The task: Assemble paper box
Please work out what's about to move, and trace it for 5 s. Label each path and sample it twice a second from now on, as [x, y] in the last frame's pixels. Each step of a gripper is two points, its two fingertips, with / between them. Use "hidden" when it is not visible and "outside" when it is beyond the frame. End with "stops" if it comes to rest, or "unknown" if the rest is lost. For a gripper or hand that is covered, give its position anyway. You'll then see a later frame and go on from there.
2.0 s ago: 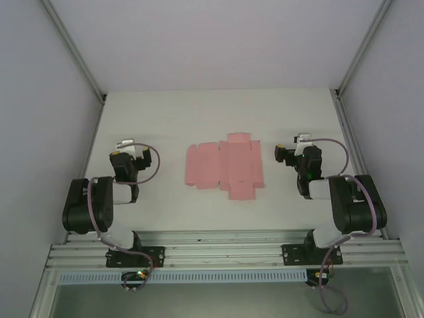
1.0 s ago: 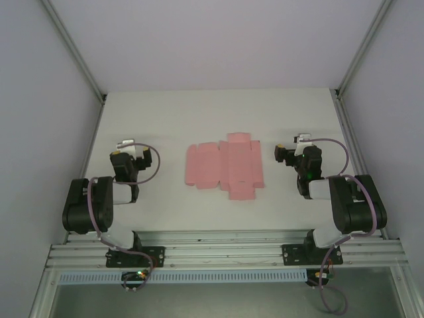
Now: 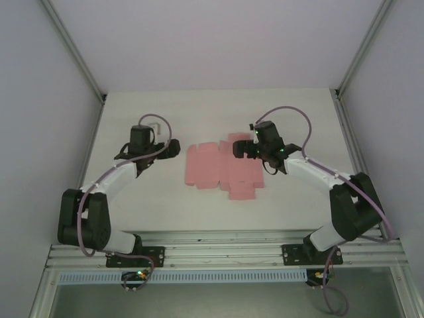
pink paper box: [226, 166] [228, 165] [228, 164] [227, 163] [226, 153] [224, 141] [227, 131] [238, 125] [242, 122] [242, 123] [238, 138]
robot's left gripper: [155, 145]/[176, 142] [179, 155]/[196, 151] [187, 162]/[202, 157] [193, 161]/[206, 156] [198, 157]/[205, 155] [205, 151]/[206, 151] [209, 123]/[209, 123] [210, 118]/[210, 119] [208, 117]/[209, 118] [200, 113]/[206, 120] [174, 140]/[193, 144]
robot's right gripper: [237, 145]/[259, 143] [238, 162]/[259, 162] [240, 157]/[260, 159] [240, 157]/[259, 159] [239, 156]/[258, 159] [243, 158]/[262, 161] [270, 142]/[286, 144] [269, 132]/[278, 130] [271, 129]/[274, 128] [273, 133]/[273, 133] [260, 152]/[260, 152]

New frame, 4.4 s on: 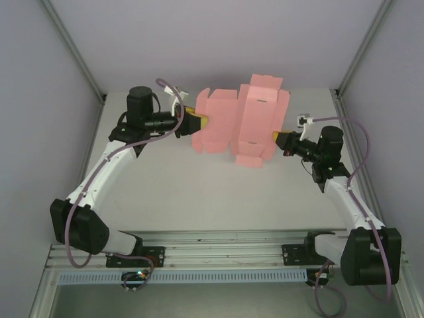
pink paper box: [242, 121] [238, 136] [235, 150] [231, 165] [227, 168] [225, 172] [223, 173] [221, 173] stops
robot's left gripper: [204, 114]/[207, 118] [175, 140]/[194, 143] [174, 140]/[193, 142] [173, 140]/[192, 142] [180, 141]/[199, 142] [190, 140]/[209, 141] [184, 137]/[205, 137] [188, 143]/[208, 146] [192, 137]/[215, 139] [175, 146]/[195, 145] [189, 151]/[194, 151]
robot's right gripper: [274, 132]/[274, 132] [260, 151]/[260, 151] [256, 143]/[256, 143] [241, 145]/[241, 144] [234, 146]/[234, 146] [232, 147]/[232, 147] [234, 147]/[234, 147] [234, 147]/[234, 147] [236, 147]/[236, 147] stops

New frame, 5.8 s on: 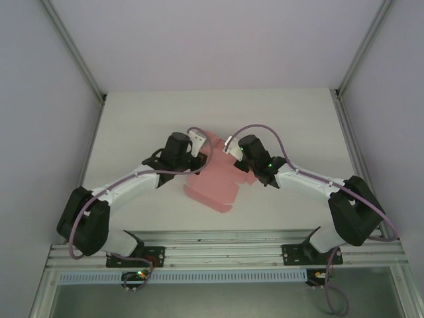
pink paper box: [219, 172] [219, 174] [218, 173] [222, 173] [226, 173] [227, 173] [229, 174] [231, 177] stops
robot's left gripper: [206, 154]/[206, 154] [216, 155]/[218, 157] [182, 145]/[202, 153] [157, 145]/[177, 142] [178, 149]/[191, 149] [197, 152]/[205, 154] [206, 156]/[213, 159] [204, 167]/[211, 170] [208, 166]/[214, 170] [208, 165]/[215, 170] [211, 164]/[216, 167]
robot's right gripper: [239, 149]/[239, 149] [238, 151]/[238, 151] [237, 151]/[237, 151] [232, 148]/[232, 148] [231, 147]/[231, 147] [233, 147]/[233, 147] [234, 149]/[234, 149] [233, 155]/[233, 155] [233, 158]/[233, 158] stops

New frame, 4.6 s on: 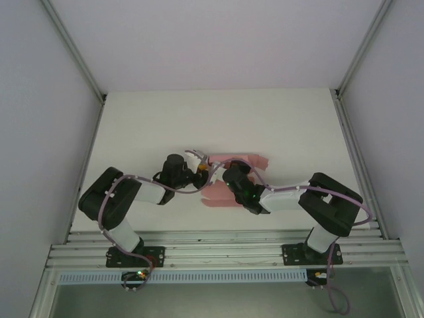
pink paper box: [232, 179] [233, 179] [233, 179] [233, 178] [232, 178] [232, 178] [232, 178] [229, 179] [222, 180] [225, 182] [226, 185]
robot's left gripper: [209, 164]/[216, 169] [210, 164]/[214, 166] [210, 164]/[217, 169] [205, 166]/[212, 171] [208, 163]/[214, 167] [211, 160]/[218, 165] [211, 159]/[216, 164] [213, 157]/[216, 159] [213, 157]/[214, 158] [216, 158]/[217, 159] [217, 159]/[219, 160]
robot's right gripper: [234, 159]/[234, 159] [236, 159]/[236, 159] [237, 159]/[237, 159] [236, 158]/[236, 158] [235, 161]/[235, 161] [235, 161]/[235, 161] [235, 162]/[235, 162] [235, 162]/[235, 162] [227, 172]/[238, 159] [235, 153]/[253, 143] [227, 157]/[241, 151]

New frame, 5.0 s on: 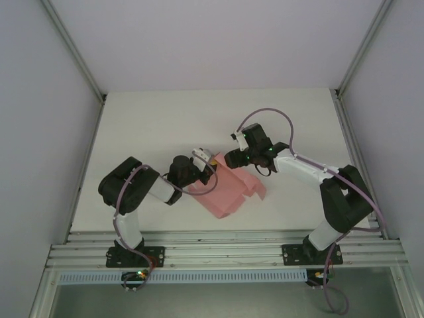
pink paper box: [226, 185] [226, 184] [227, 182] [227, 182] [225, 182] [223, 182] [222, 179] [219, 174] [217, 170] [217, 167] [218, 165]
robot's left gripper: [217, 159]/[219, 160] [215, 156]/[220, 159] [216, 154]/[216, 155] [214, 152]/[218, 154] [210, 157]/[216, 160] [209, 154]/[216, 158] [215, 156]/[215, 156] [203, 141]/[203, 142] [204, 147]/[204, 147] [202, 146]/[203, 146] [199, 145]/[199, 145]
robot's right gripper: [227, 157]/[240, 152] [224, 156]/[235, 152] [223, 156]/[234, 152] [224, 155]/[235, 154] [224, 157]/[234, 155] [223, 157]/[234, 156] [223, 156]/[236, 154] [242, 148]/[266, 143] [241, 153]/[264, 146] [239, 148]/[261, 143] [251, 159]/[275, 155]

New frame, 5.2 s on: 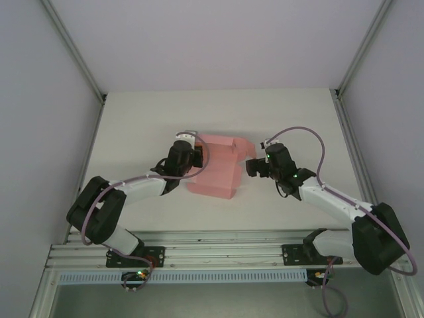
pink paper box: [218, 164] [217, 165] [215, 167] [214, 164] [213, 162] [212, 162] [209, 160] [207, 152] [210, 148] [211, 151] [212, 154]
robot's left gripper: [199, 144]/[199, 144] [200, 145]/[200, 145] [199, 147]/[199, 147] [192, 143]/[192, 143] [195, 143]/[195, 143] [197, 143]/[197, 143] [193, 143]/[194, 143] [186, 137]/[186, 137] [187, 132]/[188, 132] [188, 129]/[188, 129] [191, 136]/[191, 136]
robot's right gripper: [250, 161]/[273, 156] [237, 148]/[259, 142] [232, 152]/[254, 145] [253, 152]/[277, 147] [261, 150]/[283, 148] [237, 151]/[256, 147] [235, 151]/[255, 148] [232, 156]/[244, 153] [229, 151]/[230, 150] [229, 151]/[231, 151] [246, 144]/[259, 139]

